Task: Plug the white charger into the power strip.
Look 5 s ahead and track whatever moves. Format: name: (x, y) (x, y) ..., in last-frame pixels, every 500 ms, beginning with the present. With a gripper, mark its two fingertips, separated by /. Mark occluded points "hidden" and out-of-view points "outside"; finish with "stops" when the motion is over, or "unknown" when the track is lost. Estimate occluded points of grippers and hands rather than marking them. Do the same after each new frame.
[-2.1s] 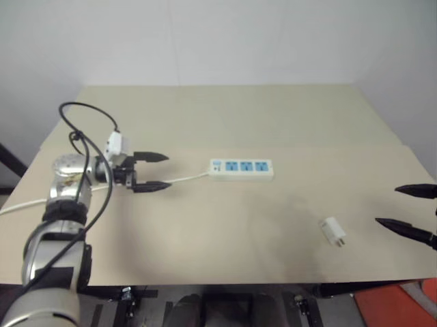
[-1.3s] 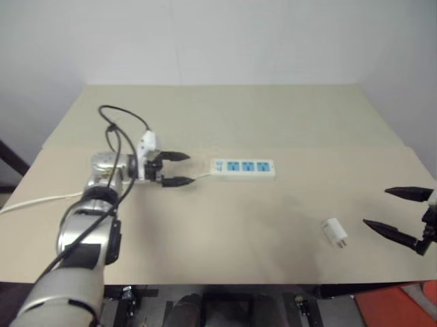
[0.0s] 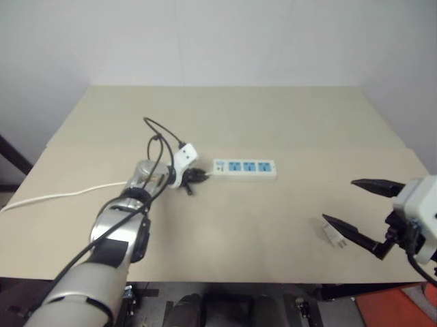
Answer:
white power strip with blue sockets: (244, 170) (242, 171) (239, 185) (234, 193) (234, 193) (234, 193) (234, 193) (234, 193) (234, 193) (234, 193) (237, 188)
left gripper: (207, 172)/(210, 176) (204, 179)/(207, 183) (200, 186)/(202, 192) (197, 190)/(198, 201) (195, 181)/(195, 206) (195, 169)/(197, 195) (206, 172)/(209, 196) (210, 172)/(216, 194) (209, 175)/(215, 197) (205, 180)/(212, 203) (206, 183)/(212, 202)
right gripper: (350, 182)/(322, 215) (343, 187)/(315, 217) (336, 186)/(310, 217) (330, 188)/(306, 217) (336, 190)/(310, 218) (328, 183)/(305, 213) (335, 186)/(311, 217) (339, 187)/(312, 218) (337, 187)/(310, 217) (334, 188)/(307, 217) (330, 191)/(304, 219)

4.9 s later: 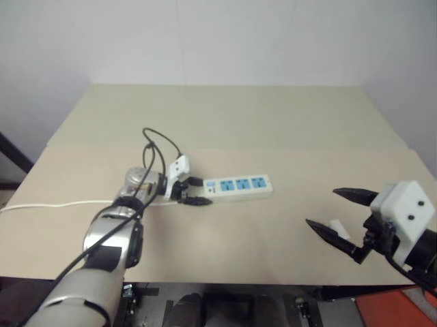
white power strip with blue sockets: (238, 188) (231, 190) (227, 191) (227, 192) (226, 194) (228, 195) (229, 195) (233, 196) (238, 202) (242, 203) (242, 203)
left gripper: (207, 183)/(213, 202) (200, 184)/(206, 204) (195, 184)/(202, 204) (198, 184)/(203, 206) (204, 182)/(206, 206) (207, 185)/(210, 210) (208, 187)/(211, 206) (211, 187)/(214, 208) (216, 190)/(218, 212) (221, 191)/(221, 213) (221, 191)/(222, 213)
right gripper: (332, 191)/(305, 219) (324, 192)/(298, 220) (324, 196)/(298, 222) (322, 198)/(296, 225) (322, 196)/(296, 223) (324, 191)/(298, 219) (326, 191)/(300, 217) (344, 191)/(317, 213) (364, 196)/(341, 208) (345, 211)/(337, 215) (335, 219)/(328, 223)

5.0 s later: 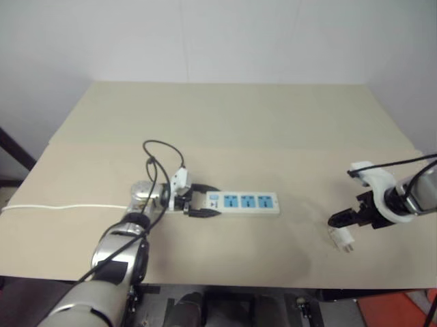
white power strip with blue sockets: (242, 203) (242, 203) (242, 203) (242, 203) (242, 204) (242, 209) (243, 214) stops
white charger: (341, 236) (341, 236) (341, 236) (339, 236) (309, 191) (270, 190) (238, 189) (230, 194) (228, 197) (230, 199) (233, 201)
left gripper: (221, 191)/(222, 213) (221, 191)/(221, 213) (221, 191)/(221, 213) (221, 191)/(221, 213) (221, 191)/(221, 214) (221, 195)/(221, 218) (221, 198)/(221, 223) stops
right gripper: (335, 219)/(328, 223) (335, 223)/(326, 228) (337, 224)/(327, 230) (333, 225)/(327, 230) (309, 182)/(300, 187) (271, 180)/(264, 188) (238, 178)/(235, 190) (231, 183)/(227, 194) (228, 187)/(225, 198) (230, 190)/(227, 201) (232, 192)/(229, 203)

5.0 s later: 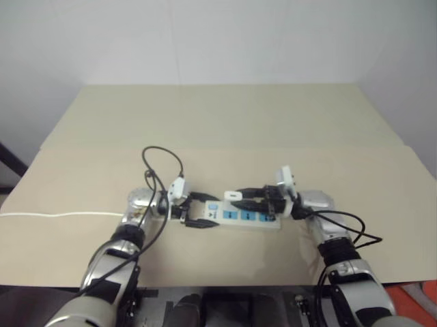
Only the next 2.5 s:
right gripper: (232, 192)/(229, 203) (230, 192)/(227, 204) (230, 192)/(226, 203) (232, 191)/(229, 206) (239, 188)/(236, 210) (242, 186)/(239, 211)

